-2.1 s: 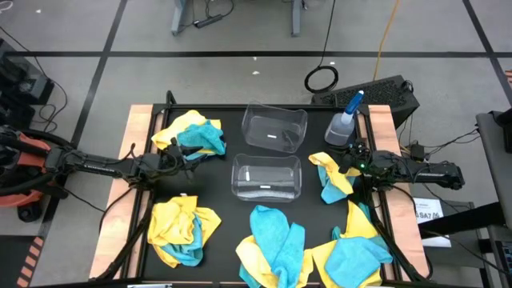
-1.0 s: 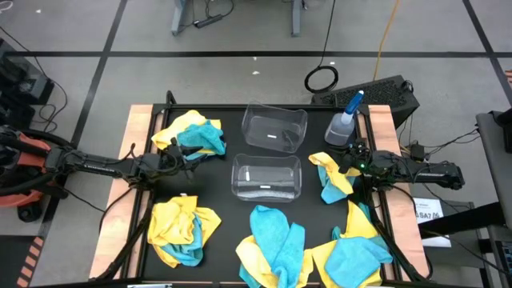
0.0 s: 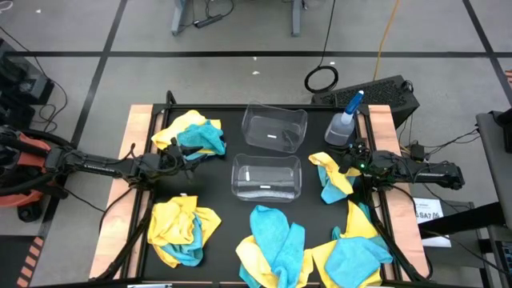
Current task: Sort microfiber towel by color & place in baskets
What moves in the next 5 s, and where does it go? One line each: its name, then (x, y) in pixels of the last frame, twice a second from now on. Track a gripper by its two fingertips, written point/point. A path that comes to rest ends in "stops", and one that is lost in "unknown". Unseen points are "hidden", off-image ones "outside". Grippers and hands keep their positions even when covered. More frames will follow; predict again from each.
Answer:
robot's right gripper: (325, 150)/(327, 148) (325, 150)/(327, 148) (325, 150)/(327, 148) (326, 148)/(328, 145) (326, 148)/(328, 146) (325, 149)/(327, 146) (332, 170)/(329, 161) (316, 181)/(313, 172) (319, 183)/(317, 174) (312, 184)/(312, 176) (326, 170)/(328, 162)

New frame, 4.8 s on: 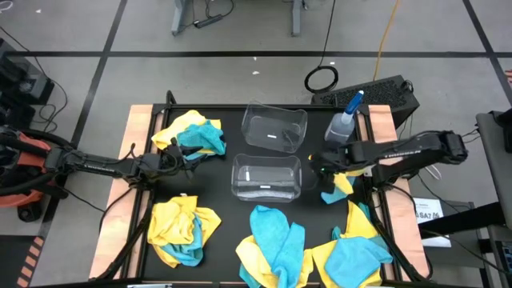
yellow microfiber towel: (335, 170) (335, 170) (338, 170) (338, 170) (340, 168) (333, 161) (316, 146) (299, 132) (282, 118) (272, 124) (273, 130)
robot's right gripper: (317, 173)/(319, 165) (337, 167)/(341, 160) (336, 168)/(340, 162) (338, 168)/(338, 168) (327, 162)/(327, 162) (309, 155)/(309, 155) (293, 143)/(293, 143) (284, 119)/(284, 119) (282, 95)/(282, 95) (275, 97)/(275, 97) (275, 111)/(275, 111)

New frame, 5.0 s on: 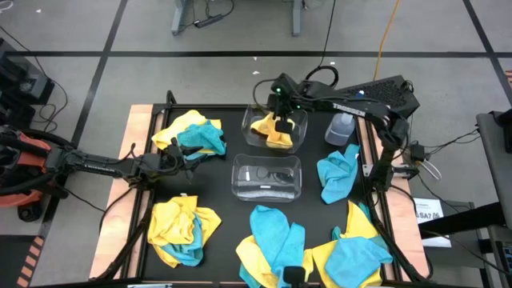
blue microfiber towel: (338, 174) (338, 174) (338, 174) (338, 174) (338, 174) (338, 174) (336, 174) (334, 174) (328, 176) (313, 180) (300, 182)
robot's right gripper: (275, 111)/(275, 111) (278, 132)/(278, 132) (278, 136)/(278, 129) (283, 129)/(283, 117) (310, 149)/(310, 136) (330, 175)/(330, 163) (334, 183)/(339, 173) (330, 183)/(335, 175) (325, 184)/(325, 183) (312, 181)/(312, 180) (304, 178)/(304, 178)

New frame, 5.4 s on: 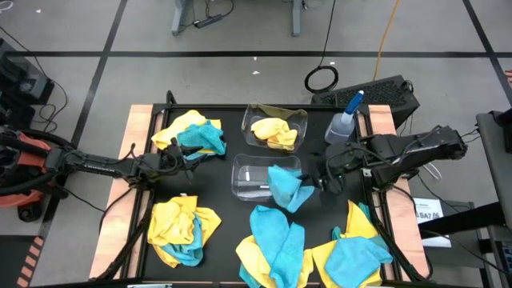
blue microfiber towel: (288, 187) (274, 183) (270, 183) stops
robot's left gripper: (204, 148)/(207, 156) (204, 148)/(207, 156) (204, 148)/(207, 156) (204, 148)/(207, 156) (204, 148)/(207, 156) (204, 148)/(207, 156) (204, 148)/(207, 156) (204, 148)/(207, 155) (200, 141)/(202, 149) (208, 146)/(209, 156) (211, 138)/(215, 147)
robot's right gripper: (294, 184)/(294, 184) (278, 181)/(278, 181) (272, 180)/(272, 180) (271, 186)/(271, 186) (271, 186)/(269, 178) (273, 182)/(270, 171) (295, 203)/(288, 191) (311, 221)/(304, 209) (316, 229)/(309, 217) (316, 233)/(309, 222) (314, 232)/(307, 221)

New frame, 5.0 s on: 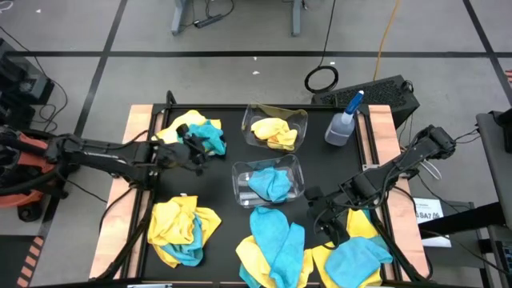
teal microfiber towel: (202, 137) (202, 137) (204, 137) (213, 129) (226, 134) (244, 156) (261, 179) (267, 190) (264, 187) stops
robot's left gripper: (211, 138)/(215, 147) (197, 126)/(204, 135) (196, 130)/(203, 140) (206, 133)/(206, 133) (224, 125)/(224, 125) (247, 155)/(247, 156) (262, 181)/(262, 181) (259, 191)/(259, 191) (252, 187)/(252, 187) (254, 179)/(252, 188) (257, 172)/(254, 185)

